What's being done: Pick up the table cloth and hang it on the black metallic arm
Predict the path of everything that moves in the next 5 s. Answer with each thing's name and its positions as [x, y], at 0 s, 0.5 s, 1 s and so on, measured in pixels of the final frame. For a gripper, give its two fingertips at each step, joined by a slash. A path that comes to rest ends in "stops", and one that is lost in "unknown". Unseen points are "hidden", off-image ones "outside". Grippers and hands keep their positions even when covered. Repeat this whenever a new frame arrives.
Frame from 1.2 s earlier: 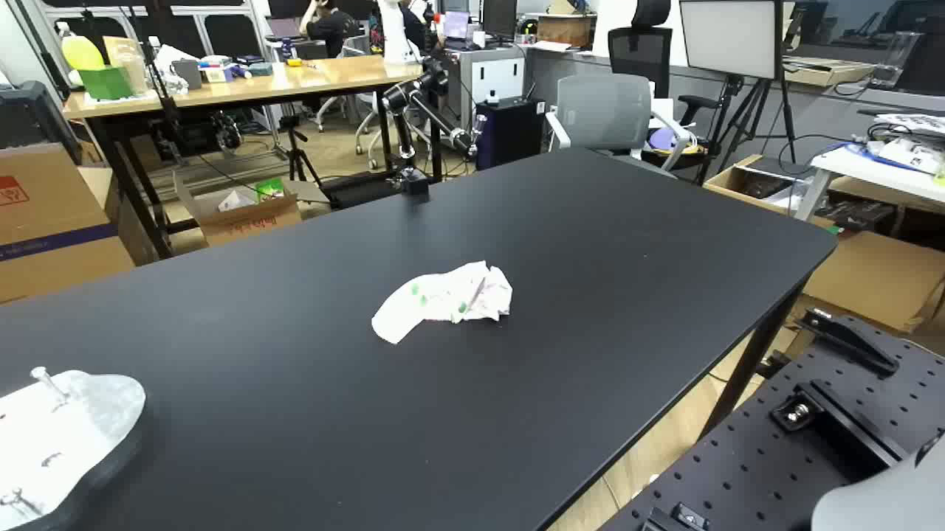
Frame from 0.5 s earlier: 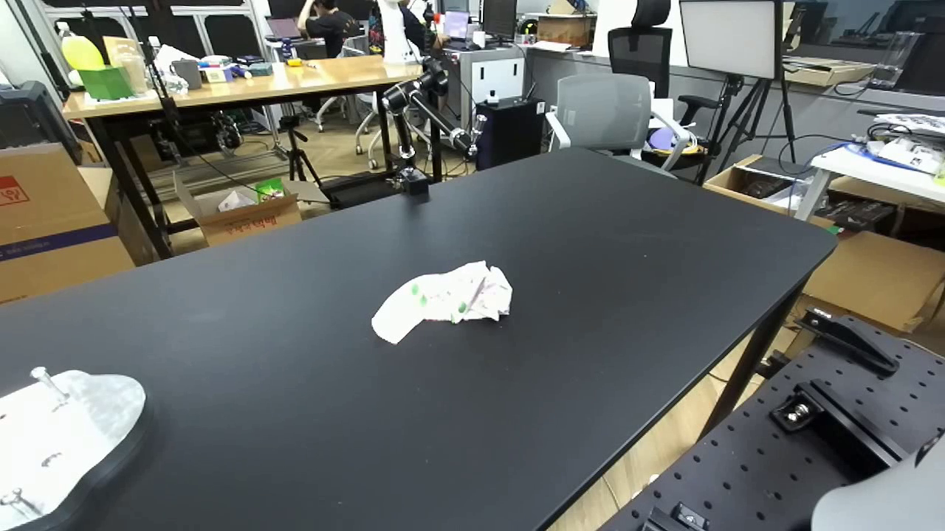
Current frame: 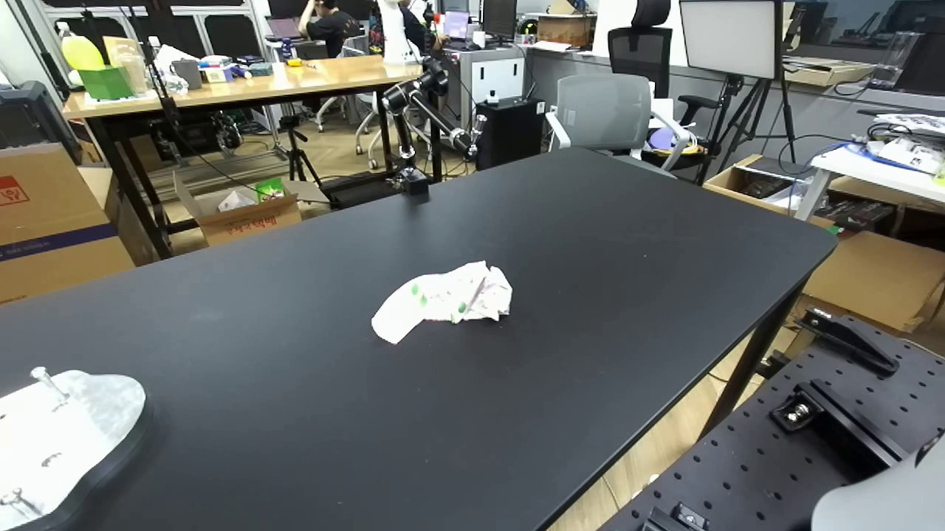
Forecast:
white patterned cloth: [446, 298] [446, 298] [446, 298] [446, 298] [446, 298] [446, 298] [446, 298] [446, 298] [442, 299] [437, 300] [436, 280]
gripper: outside outside/[613, 6] [552, 77]/[515, 109] [532, 112]/[493, 145] [538, 119]/[494, 151] [527, 186]/[486, 218] [509, 242]/[472, 276] [493, 265]/[464, 294] [477, 283]/[465, 294] [470, 285]/[469, 287] [459, 243]/[458, 244]

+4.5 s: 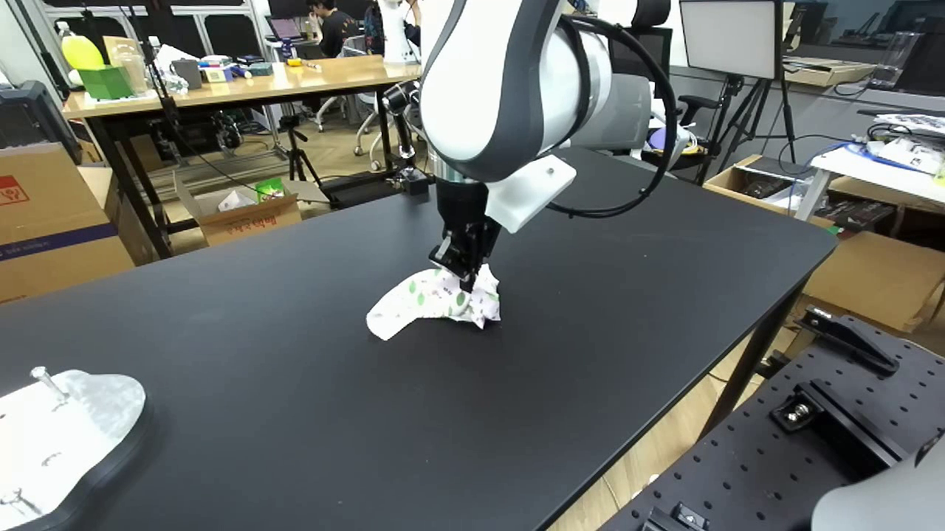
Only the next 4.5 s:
white patterned cloth: [437, 299] [436, 279] [453, 200] [471, 120] [479, 105] [481, 119] [483, 135] [484, 141] stops
gripper: [470, 284]/[468, 286] [458, 238]/[457, 239] [469, 144]/[468, 145] [495, 61]/[493, 62] [501, 40]/[500, 41] [494, 73]/[493, 73] [481, 102]/[480, 103] [481, 100]/[462, 108] [484, 67]/[440, 84] [479, 32]/[429, 50]

